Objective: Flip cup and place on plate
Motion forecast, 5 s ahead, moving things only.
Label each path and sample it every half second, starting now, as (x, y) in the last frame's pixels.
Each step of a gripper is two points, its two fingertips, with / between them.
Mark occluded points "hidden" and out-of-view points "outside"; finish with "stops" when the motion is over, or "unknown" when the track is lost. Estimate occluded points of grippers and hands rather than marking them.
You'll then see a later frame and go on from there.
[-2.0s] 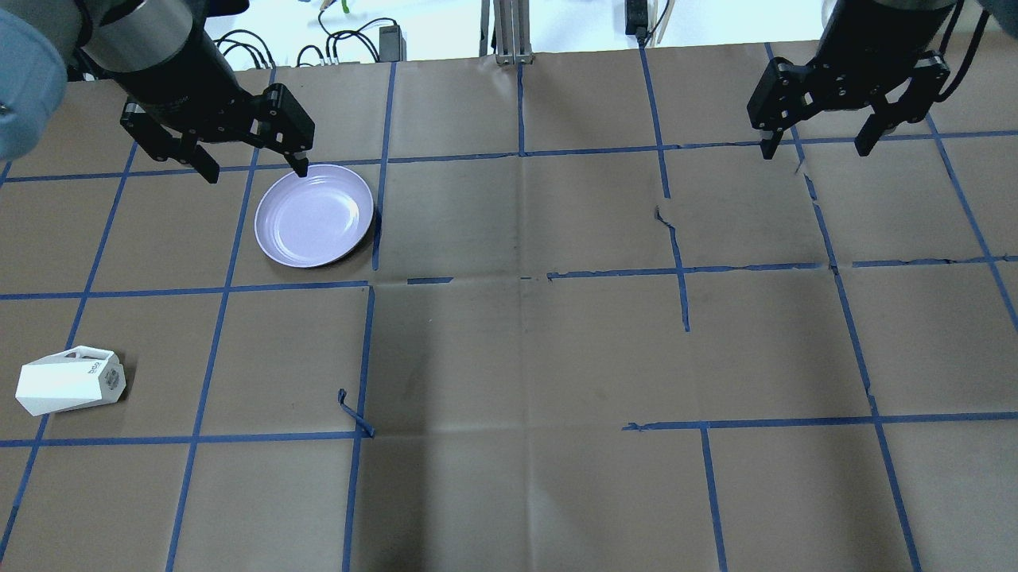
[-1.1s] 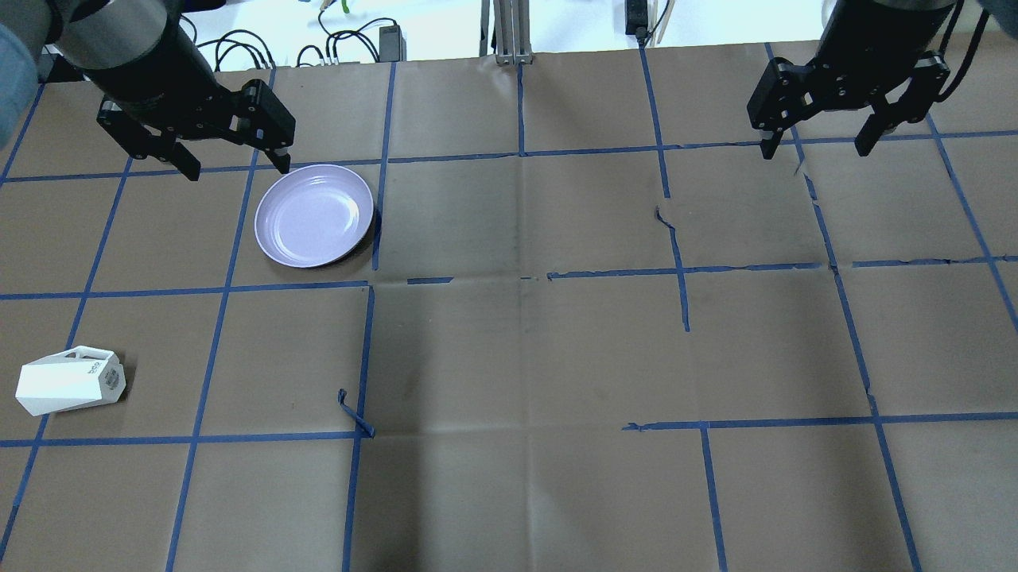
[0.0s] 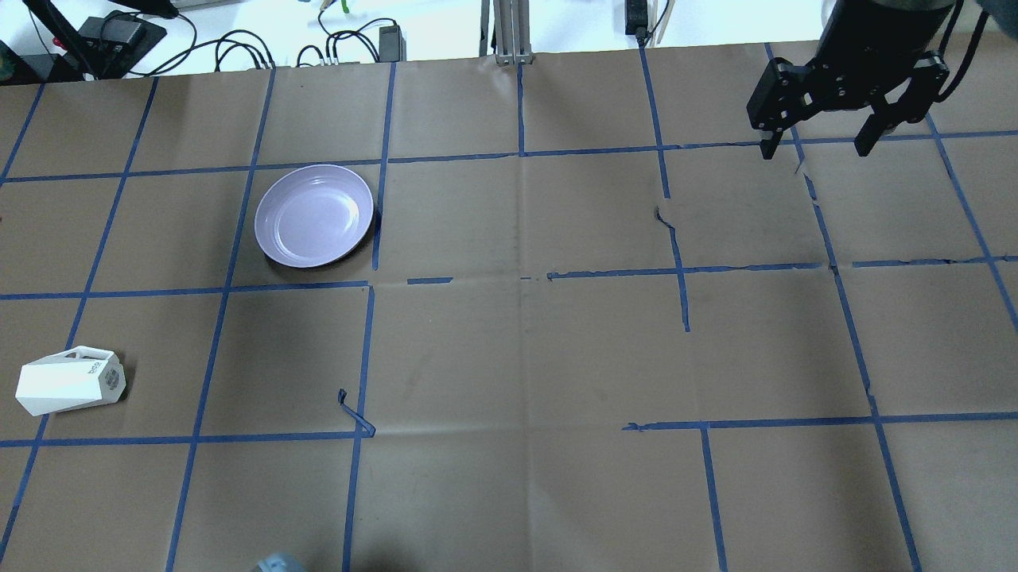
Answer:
white faceted cup: (70, 381) (70, 381) (70, 381) (70, 381) (70, 381) (70, 381) (70, 377) (70, 356) (76, 310) (87, 265) (148, 234)
robot's left gripper: outside outside outside outside (20, 387)/(11, 377) (41, 387)/(27, 380) (52, 379)/(44, 377) (44, 361)/(43, 361) (32, 313)/(32, 313) (75, 254)/(75, 254) (157, 210)/(158, 209)

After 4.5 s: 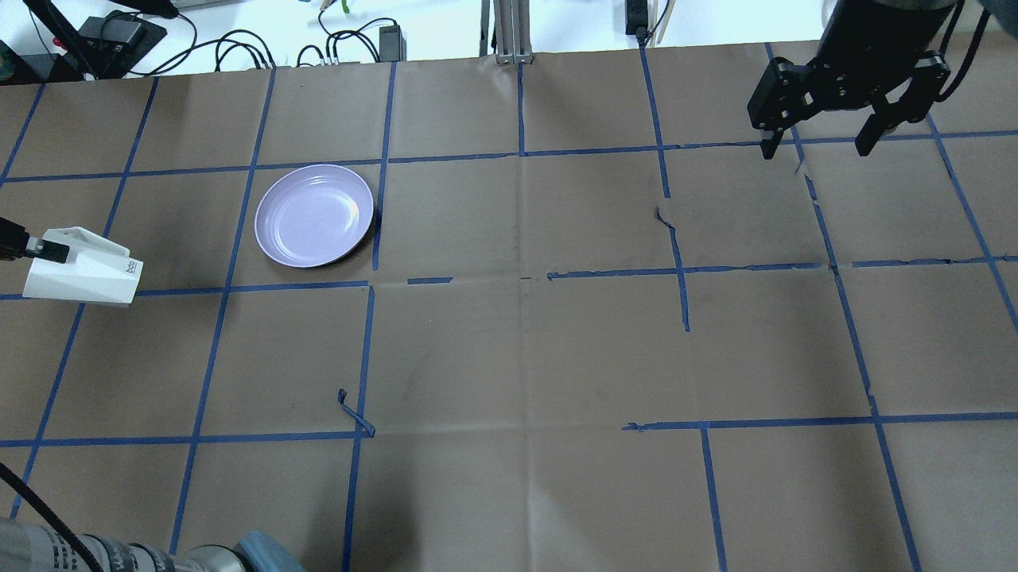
white faceted cup: (81, 268) (142, 237) (204, 206) (249, 194) (280, 202) (301, 208) stops
robot's left gripper: (68, 259)/(68, 258) (149, 213)/(150, 212) (220, 186)/(222, 186) (279, 180)/(281, 180) (311, 191)/(313, 192) (318, 205)/(322, 207) (299, 195)/(327, 207) (267, 181)/(322, 192) (250, 177)/(320, 179) (250, 183)/(327, 182) (245, 185)/(324, 183)

